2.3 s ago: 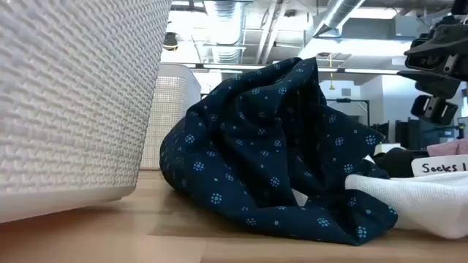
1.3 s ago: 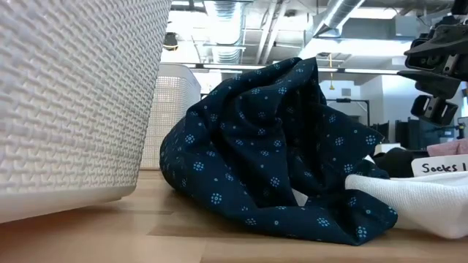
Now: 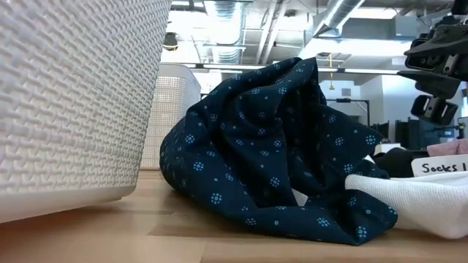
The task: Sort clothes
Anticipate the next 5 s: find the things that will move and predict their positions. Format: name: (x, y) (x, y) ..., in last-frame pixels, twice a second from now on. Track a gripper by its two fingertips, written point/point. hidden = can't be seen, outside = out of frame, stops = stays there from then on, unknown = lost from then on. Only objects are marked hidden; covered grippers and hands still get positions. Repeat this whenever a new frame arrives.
robot's left gripper: (50, 76)/(12, 47) (50, 76)/(12, 47) (50, 76)/(12, 47) (50, 76)/(12, 47) (50, 76)/(12, 47) (53, 76)/(15, 47) (63, 68)/(29, 38) outside outside outside (246, 20)/(240, 18)

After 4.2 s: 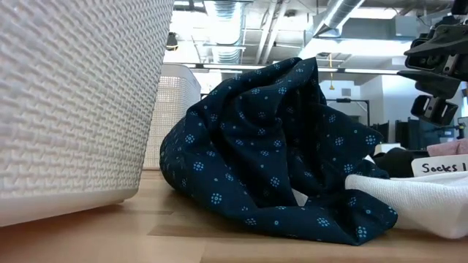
navy floral garment: (274, 157) (274, 157) (274, 157) (274, 157) (274, 157) (274, 157) (274, 157) (274, 157) (273, 157) (269, 159) (264, 159)
robot's left gripper: outside outside (250, 50)/(244, 52) (258, 91)/(259, 97) (247, 118)/(250, 133) (249, 123)/(251, 135) (265, 99)/(269, 108) (289, 86)/(275, 63) (360, 98)/(363, 71) (340, 132)/(340, 120) (329, 145)/(325, 141)

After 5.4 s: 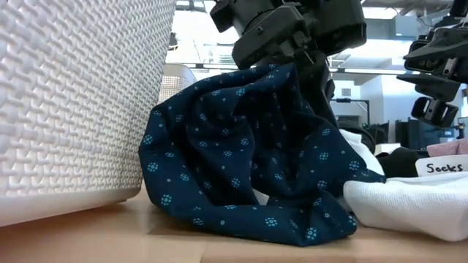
white garment: (345, 162) (356, 124) (347, 79) (314, 20) hidden hidden hidden hidden hidden hidden hidden
robot's left gripper: (340, 145)/(339, 144) (358, 100)/(358, 100) (356, 18)/(356, 18) outside outside outside outside outside outside outside outside
robot's right gripper: (404, 61)/(398, 80) (404, 61)/(398, 80) (404, 61)/(398, 80) (404, 60)/(398, 80) (404, 61)/(398, 80) (404, 61)/(398, 80) (404, 61)/(398, 80) (402, 59)/(397, 79) (402, 59)/(397, 78) (400, 62)/(394, 81) (398, 30)/(387, 49)

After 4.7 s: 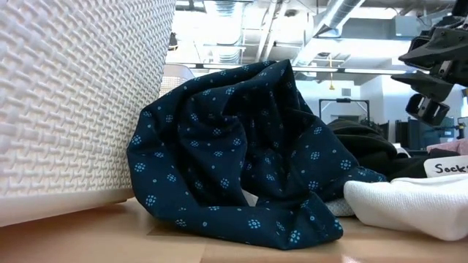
black garment: (355, 156) (355, 156) (355, 156) (355, 156) (355, 156) (355, 156) (355, 156) (353, 153) (355, 137) (344, 99) (338, 47)
robot's right gripper: (399, 59)/(392, 78) (395, 19)/(382, 39) outside/(364, 36) outside/(337, 11) (367, 83)/(338, 88) (395, 149)/(354, 138) (381, 191)/(350, 165) (349, 174)/(348, 173) (352, 132)/(352, 131) (346, 86)/(345, 86) (344, 22)/(344, 22)

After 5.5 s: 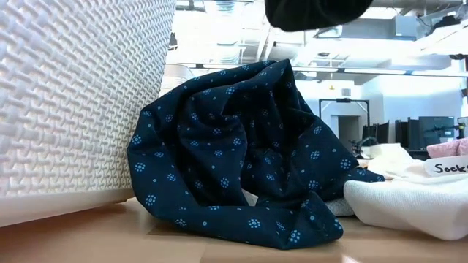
black garment: (316, 4) hidden hidden hidden hidden hidden hidden (239, 1) (211, 7) (192, 15) (181, 25)

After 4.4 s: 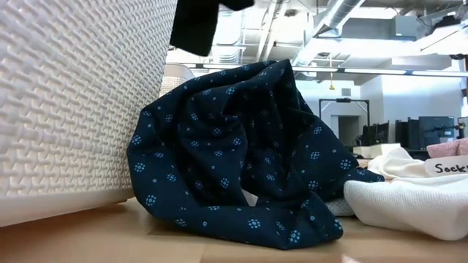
black garment: (194, 13) (183, 23) (172, 33) (167, 58) (165, 73) hidden hidden hidden hidden hidden hidden
white woven basket: (79, 102) (79, 102) (79, 102) (79, 102) (79, 102) (79, 102) (80, 97) (81, 90) stops
robot's left gripper: outside outside (162, 3)/(164, 7) (161, 39)/(162, 41) (158, 55)/(158, 56) (147, 77)/(148, 78) (131, 101)/(131, 102) (127, 107)/(126, 106) (128, 103)/(126, 101) (142, 62)/(142, 58) outside

